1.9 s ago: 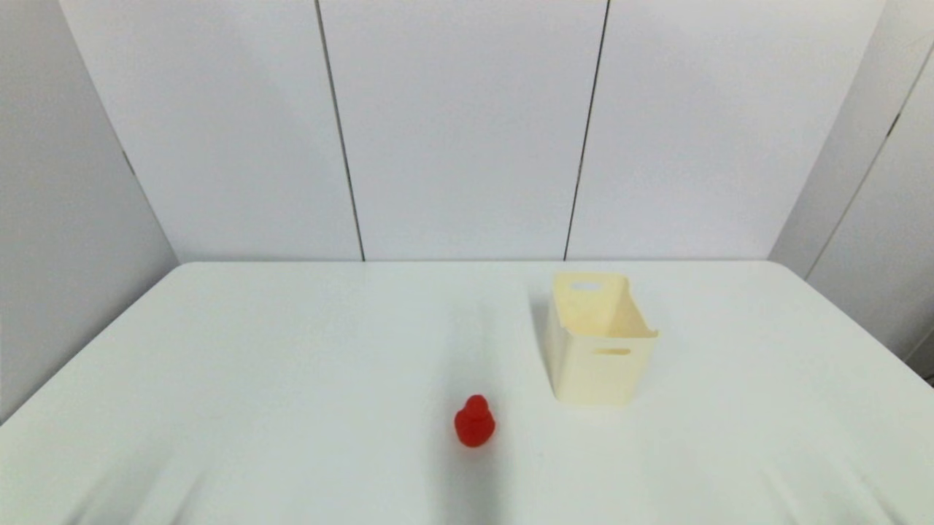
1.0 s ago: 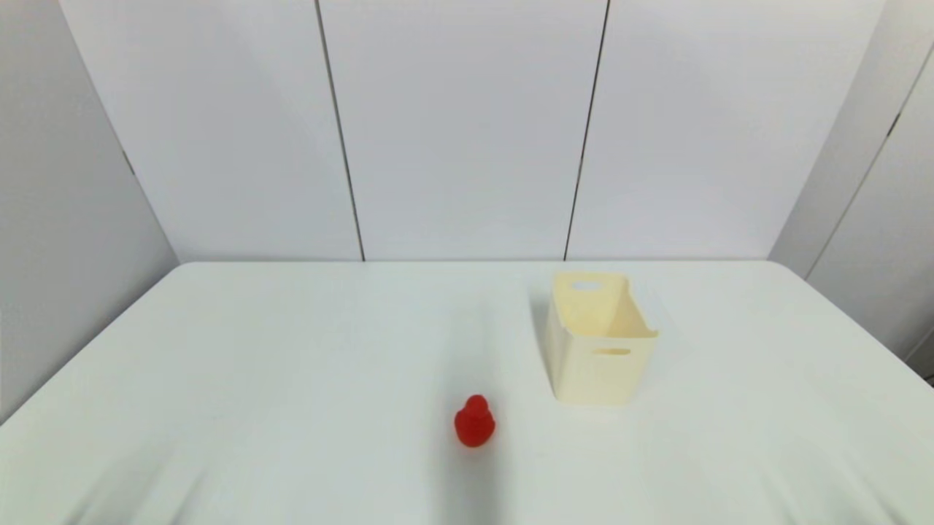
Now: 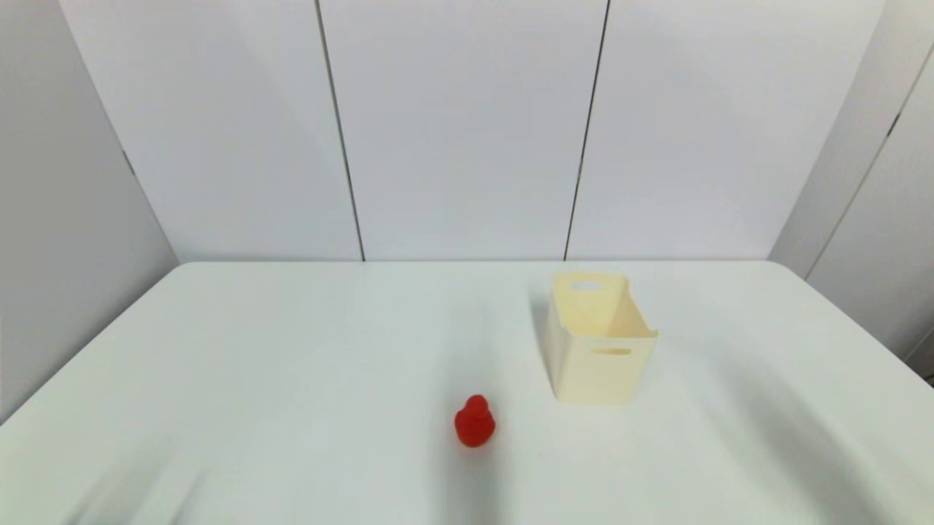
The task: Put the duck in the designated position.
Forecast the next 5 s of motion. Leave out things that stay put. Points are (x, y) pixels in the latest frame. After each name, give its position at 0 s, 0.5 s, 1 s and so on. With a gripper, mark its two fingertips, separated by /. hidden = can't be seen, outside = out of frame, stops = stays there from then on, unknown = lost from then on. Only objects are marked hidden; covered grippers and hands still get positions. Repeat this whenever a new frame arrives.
robot's right gripper: outside (856, 302)/(921, 264) (704, 345)/(751, 286) (601, 363)/(647, 285) (535, 370)/(583, 287) (468, 398)/(531, 325) (421, 396)/(504, 344) (416, 412)/(501, 374) (419, 419)/(505, 393) (423, 429)/(507, 413) (426, 436)/(509, 425)

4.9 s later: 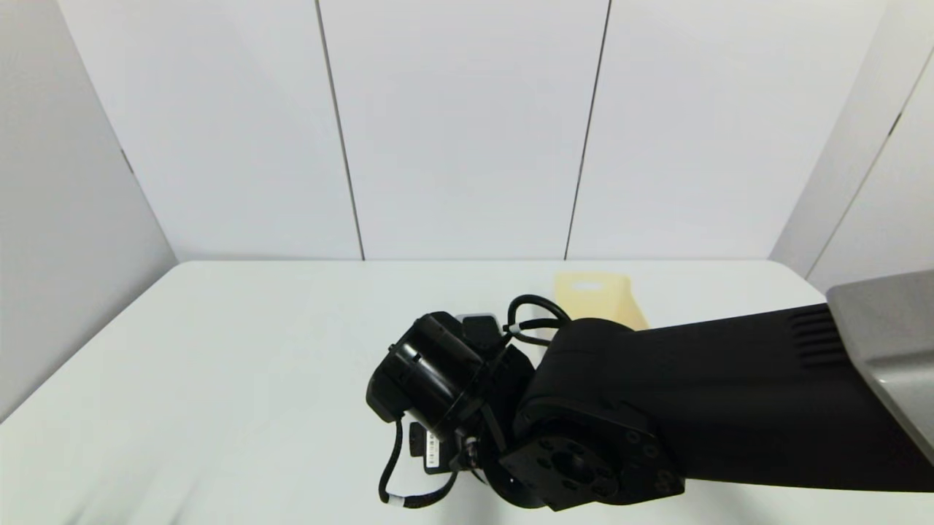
red toy duck: hidden hidden hidden hidden hidden hidden hidden (522, 233) (573, 187) (664, 164) (720, 200)
robot's right gripper: (427, 438)/(510, 426) (425, 435)/(507, 424) (427, 432)/(508, 422) (442, 431)/(497, 425) (454, 430)/(485, 426) (456, 418)/(483, 415) (460, 382)/(483, 378) (503, 277)/(519, 274) (565, 188)/(580, 186) (663, 161)/(677, 159) (728, 202)/(740, 201)

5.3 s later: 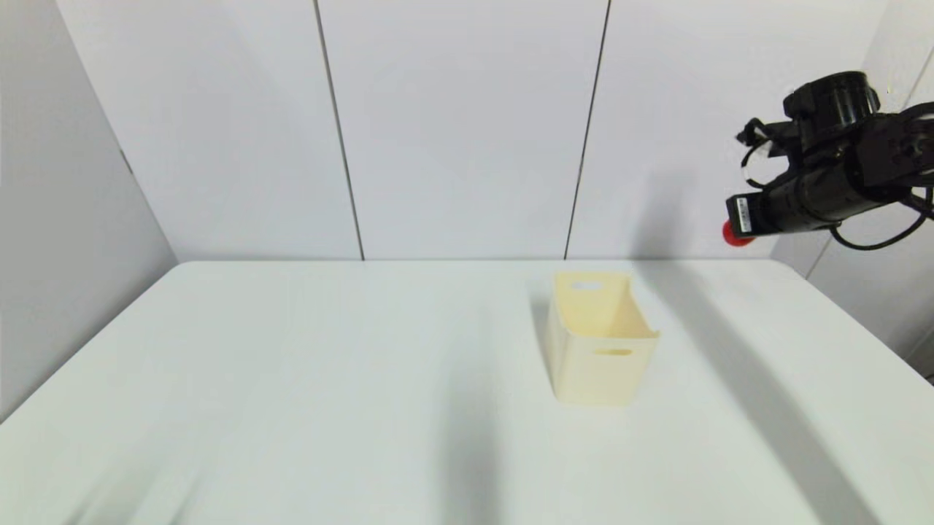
red toy duck: (738, 230) (704, 264) (666, 269) (626, 266) (602, 267) (601, 274) (596, 276) (591, 277) (585, 280) stops
robot's right gripper: (732, 232)/(743, 231) (696, 271)/(704, 268) (668, 276)/(674, 273) (627, 266)/(632, 263) (601, 277)/(605, 273) (600, 282)/(604, 277) (596, 284)/(599, 279) (591, 287)/(593, 282) (585, 290)/(586, 284) (583, 292)/(584, 286) (576, 296)/(576, 290)

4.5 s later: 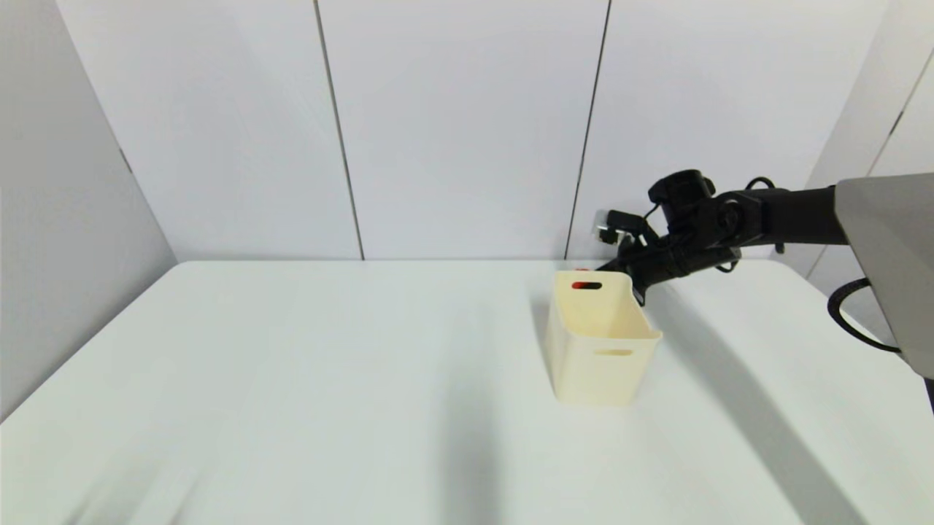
red toy duck: (582, 281) (578, 283) (574, 285) (570, 286) (569, 286) (559, 286) stops
robot's right gripper: (583, 292)/(584, 286) (575, 296)/(576, 290) (574, 296)/(574, 290) (573, 294)/(573, 288) (571, 295)/(572, 289) (570, 299)/(572, 281) (571, 304)/(574, 269) (597, 289)/(606, 251) (637, 259)/(657, 226) (721, 242)/(761, 212) (850, 310)/(925, 286)

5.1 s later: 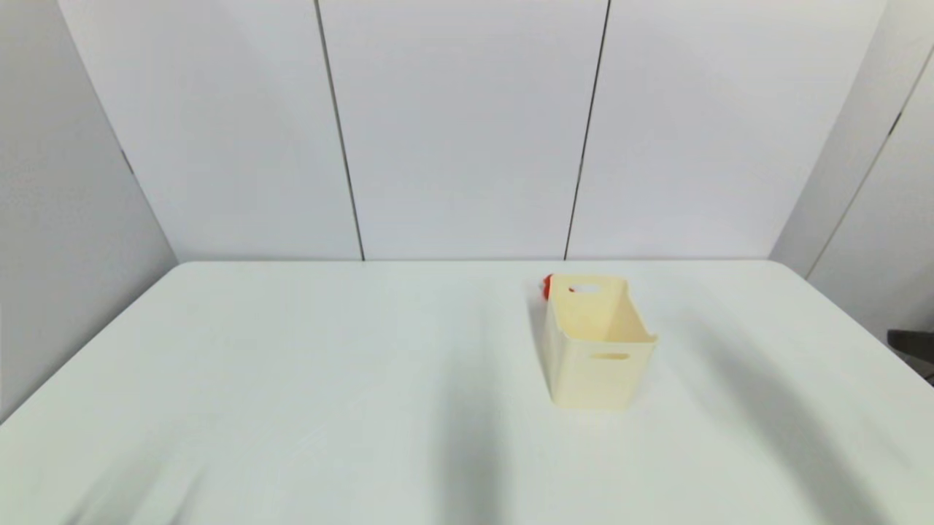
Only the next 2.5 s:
robot's right gripper: (884, 339)/outside outside outside outside outside outside

